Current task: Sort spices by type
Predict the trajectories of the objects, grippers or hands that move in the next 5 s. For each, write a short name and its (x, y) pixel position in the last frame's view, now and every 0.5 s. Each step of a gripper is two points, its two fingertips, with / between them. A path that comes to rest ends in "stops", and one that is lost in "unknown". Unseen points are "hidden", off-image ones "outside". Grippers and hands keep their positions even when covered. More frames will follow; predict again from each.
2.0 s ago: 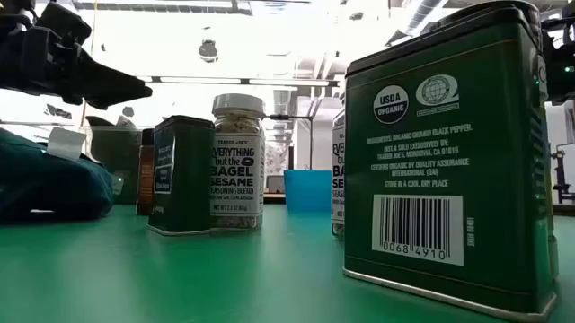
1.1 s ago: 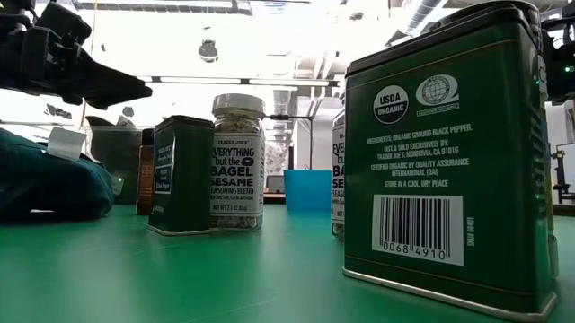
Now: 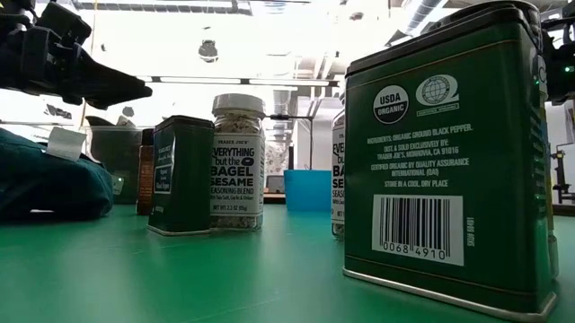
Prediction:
robot's left gripper: (151, 105)/(144, 102) (151, 105)/(144, 102) (151, 103)/(144, 102) (152, 96)/(144, 90) (150, 103)/(144, 90) (150, 54)/(138, 34) (157, 25)/(147, 3) (184, 39)/(181, 22) (182, 66)/(184, 52) (149, 117)/(152, 105) (155, 148)/(160, 149)
robot's right gripper: (448, 91)/(444, 107) (448, 91)/(444, 108) (448, 91)/(444, 108) (448, 91)/(444, 108) (448, 91)/(444, 107) (448, 89)/(444, 106) (446, 82)/(444, 109) (452, 82)/(442, 107) (435, 66)/(429, 81) (415, 36)/(410, 48) (407, 31)/(403, 42)

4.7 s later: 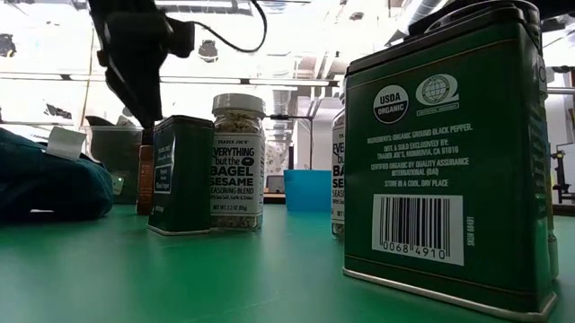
orange-brown spice bottle: (149, 171) (154, 171) (159, 171) (153, 171) (148, 171) (149, 171) (149, 171) (150, 171) (206, 142) (262, 113) (301, 98)
robot's left gripper: (153, 132)/(160, 126) (156, 151)/(160, 152) (159, 149)/(161, 149) (153, 129)/(154, 124) (148, 130)/(149, 124) (163, 130)/(166, 125) (164, 150)/(164, 151) (161, 150)/(160, 149) (210, 92)/(211, 80) (266, 72)/(271, 63) (288, 115)/(292, 108)
robot's right gripper: (409, 34)/(405, 45) (407, 33)/(403, 45) (399, 51)/(395, 60) (397, 49)/(393, 59) (397, 49)/(393, 59) (397, 49)/(393, 59) (397, 49)/(394, 59) (397, 49)/(393, 59) (387, 49)/(385, 59) (350, 54)/(355, 61) (332, 71)/(334, 79)

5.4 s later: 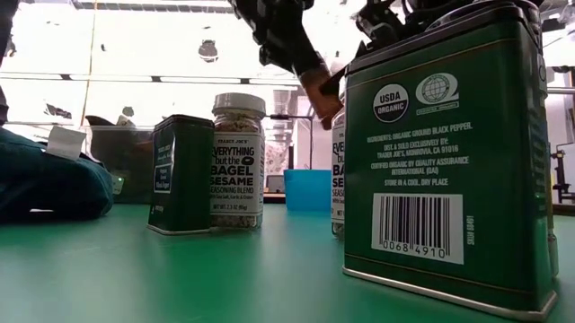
orange-brown spice bottle: (322, 94) (323, 94) (324, 93) (343, 89) (367, 84) hidden (399, 38) (376, 33) (366, 31) (360, 30) (354, 31)
robot's left gripper: (312, 76)/(317, 65) (314, 70)/(318, 59) (314, 70)/(318, 59) (312, 62)/(319, 49) (283, 65)/(291, 61) (301, 76)/(312, 71) (321, 53)/(334, 35) (342, 63)/(361, 45) (348, 64)/(364, 42) (355, 61)/(372, 38) (357, 57)/(367, 45)
robot's right gripper: (319, 94)/(322, 101) (313, 76)/(317, 87) (313, 77)/(316, 84) (317, 90)/(320, 95) (362, 83)/(365, 87) (397, 84)/(403, 89) (399, 33)/(397, 47) (369, 11)/(367, 26) (354, 11)/(354, 23) (351, 6)/(351, 20) (350, 8)/(349, 21)

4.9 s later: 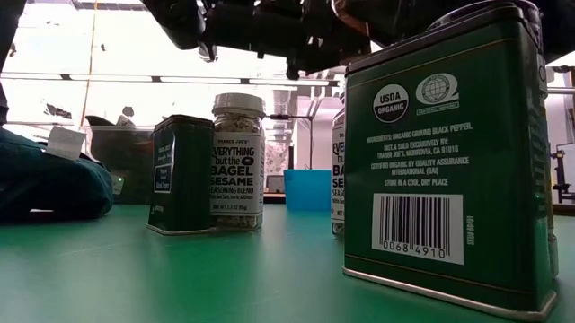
orange-brown spice bottle: (355, 30) (351, 40) (348, 59) (348, 65) (348, 66) (348, 74) hidden hidden hidden hidden hidden
robot's left gripper: (356, 58)/(368, 44) (354, 75)/(363, 66) (347, 94)/(355, 87) (346, 96)/(354, 90) (346, 97)/(354, 90) (340, 96)/(358, 86) (306, 100)/(321, 96) (271, 57)/(284, 40) (265, 50)/(278, 33) (264, 54)/(277, 38) (263, 59)/(275, 43)
robot's right gripper: (349, 9)/(349, 23) (348, 19)/(347, 38) (344, 25)/(343, 47) (333, 33)/(334, 51) (333, 33)/(335, 48) (333, 42)/(335, 56) (360, 56)/(363, 67) (387, 96)/(399, 98) (395, 122)/(411, 122) (392, 147)/(409, 147) (397, 172)/(415, 171)

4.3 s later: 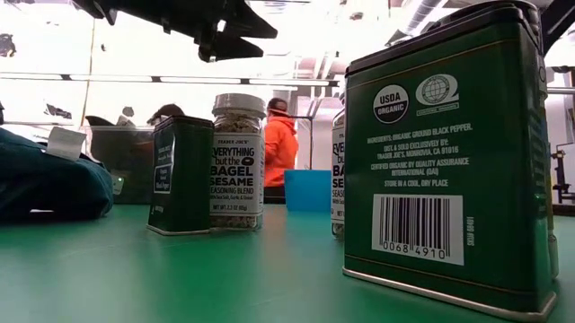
robot's left gripper: (264, 52)/(277, 36) (263, 59)/(275, 43) (263, 60)/(275, 44) (262, 61)/(275, 45) (262, 62)/(274, 46) (262, 63)/(274, 48) (262, 63)/(274, 48) (262, 68)/(272, 51) (263, 67)/(273, 49) (260, 68)/(271, 50) (234, 51)/(244, 29)
robot's right gripper: (396, 140)/(413, 140) (396, 164)/(413, 163) (398, 174)/(416, 175) (398, 173)/(416, 173) (394, 174)/(410, 173) (396, 168)/(419, 167) (393, 131)/(415, 134) (407, 96)/(393, 109) (417, 45)/(383, 70) (397, 32)/(349, 70) (401, 58)/(339, 89)

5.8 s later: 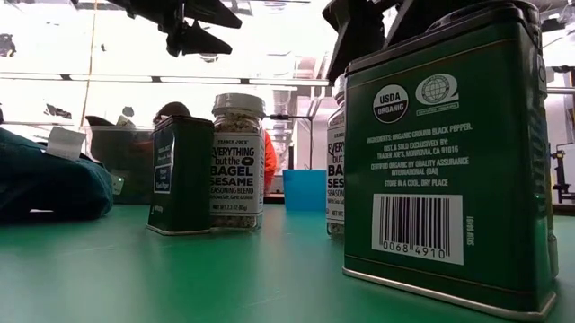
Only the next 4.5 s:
bagel seasoning jar with white lid: (356, 158) (347, 156) (331, 144) (330, 113) (317, 96) (309, 113) (311, 146) (314, 179) stops
robot's left gripper: (233, 49)/(242, 27) (233, 51)/(242, 29) (232, 52)/(241, 30) (231, 55)/(240, 33) (232, 55)/(241, 33) (232, 55)/(241, 34) (231, 56)/(240, 36) (231, 55)/(239, 34) (230, 57)/(238, 37) (216, 47)/(225, 28)
robot's right gripper: (386, 63)/(328, 87) (370, 122)/(327, 130) (338, 117)/(311, 123) (336, 101)/(324, 102) (316, 79)/(319, 79) (302, 134)/(309, 131) (302, 163)/(308, 162) (305, 164)/(312, 163) (300, 121)/(305, 123) (291, 66)/(279, 74)

